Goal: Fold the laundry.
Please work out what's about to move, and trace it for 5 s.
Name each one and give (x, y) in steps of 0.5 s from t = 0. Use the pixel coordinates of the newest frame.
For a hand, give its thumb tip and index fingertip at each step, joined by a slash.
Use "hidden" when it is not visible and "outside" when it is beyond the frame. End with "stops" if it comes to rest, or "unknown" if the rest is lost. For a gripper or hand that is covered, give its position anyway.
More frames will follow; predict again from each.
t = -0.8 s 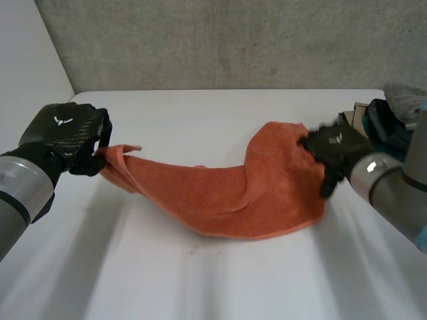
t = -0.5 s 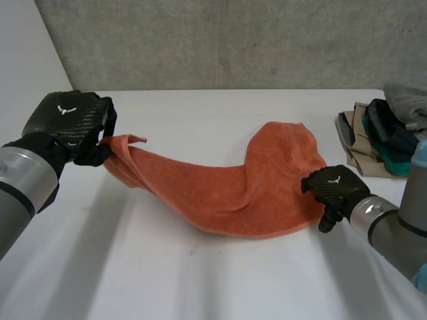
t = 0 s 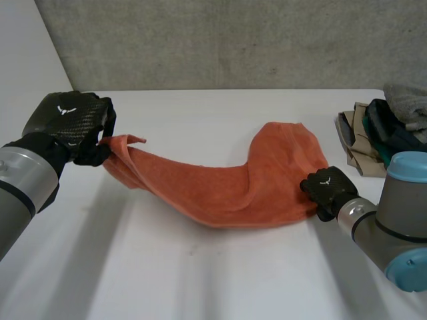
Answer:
orange towel: (233, 179) (231, 175) (228, 150) (220, 75) (224, 124) (229, 163) (230, 179) (220, 87) (212, 114) (218, 178) (225, 191)
left robot hand: (109, 150)/(107, 137) (112, 142)/(114, 127) (110, 124)/(114, 108) (92, 87)/(92, 67) (99, 129)/(100, 107) (99, 159)/(100, 138) (73, 185)/(79, 165) (63, 54)/(64, 36) (88, 104)/(89, 87) (80, 204)/(90, 181) (92, 195)/(98, 176)
right robot hand: (320, 214)/(305, 191) (337, 176)/(324, 157) (348, 132)/(336, 115) (336, 91)/(324, 66) (331, 155)/(324, 132) (337, 197)/(332, 176) (390, 191)/(369, 171) (380, 59)/(372, 41) (340, 104)/(331, 85) (356, 202)/(337, 181) (356, 190)/(341, 173)

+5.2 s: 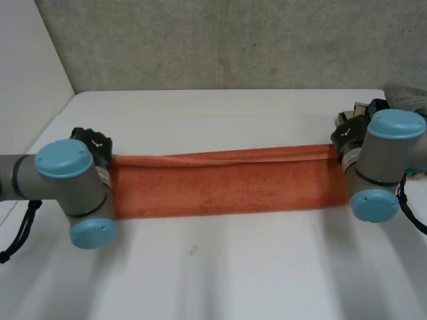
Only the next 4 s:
orange towel: (225, 183) (225, 183) (225, 183) (225, 183) (226, 184) (229, 185) (264, 187) (236, 186) (220, 194)
left robot hand: (110, 163)/(110, 151) (115, 147)/(116, 126) (120, 131)/(122, 102) (124, 124)/(127, 83) (127, 151)/(133, 89) (138, 168)/(147, 105) (128, 164)/(136, 97) (124, 161)/(134, 92) (137, 166)/(150, 99)
right robot hand: (340, 157)/(333, 143) (339, 146)/(331, 121) (337, 135)/(329, 99) (341, 140)/(332, 95) (367, 194)/(353, 152) (380, 196)/(369, 173) (356, 180)/(346, 155) (240, 169)/(210, 129) (225, 191)/(185, 139)

